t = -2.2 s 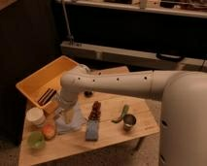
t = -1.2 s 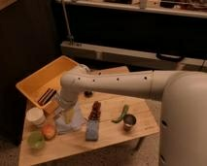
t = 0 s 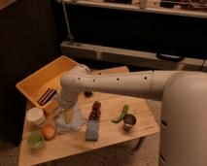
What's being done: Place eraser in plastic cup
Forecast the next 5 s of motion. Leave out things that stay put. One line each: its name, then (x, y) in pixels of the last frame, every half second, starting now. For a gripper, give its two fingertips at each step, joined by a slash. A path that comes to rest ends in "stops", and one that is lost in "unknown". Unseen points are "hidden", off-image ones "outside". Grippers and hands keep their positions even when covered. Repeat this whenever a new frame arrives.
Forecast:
robot's right gripper: (65, 122)/(52, 102) (65, 121)/(52, 101) (59, 92)/(43, 74) (54, 79)/(37, 64) (54, 79)/(37, 64) (53, 88)/(37, 75) (53, 97)/(38, 85) (52, 101)/(37, 90) (55, 106)/(40, 95) (54, 107)/(40, 97) (54, 108)/(39, 97)

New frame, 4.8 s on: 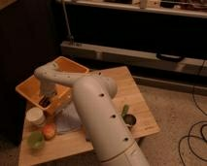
black and white striped eraser: (48, 99) (48, 99) (48, 99) (50, 98) (49, 91) (45, 78) (35, 69) (20, 73) (20, 73) (15, 91) (8, 122)
robot's right gripper: (54, 108)/(39, 97) (52, 107)/(40, 99) (46, 104)/(44, 102) (45, 103)/(44, 102) (44, 94)/(43, 93) (40, 80)/(39, 79) (31, 67)/(30, 66) (13, 73)/(12, 72) (14, 73)/(12, 72) (9, 88)/(7, 87) outside

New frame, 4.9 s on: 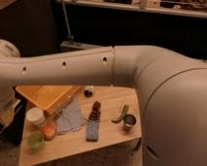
black and white striped eraser: (6, 117) (14, 143) (26, 143) (24, 140) (29, 138) (29, 140) (29, 140) (29, 141) stops
robot's right gripper: outside (1, 146)/outside (17, 146)/(15, 145) (16, 144)/(14, 143) (20, 142)/(19, 141) (21, 144)/(20, 143) (20, 146)/(19, 145) (21, 146)/(19, 146) (29, 150)/(15, 143) (33, 152)/(11, 140) (33, 151)/(11, 140)

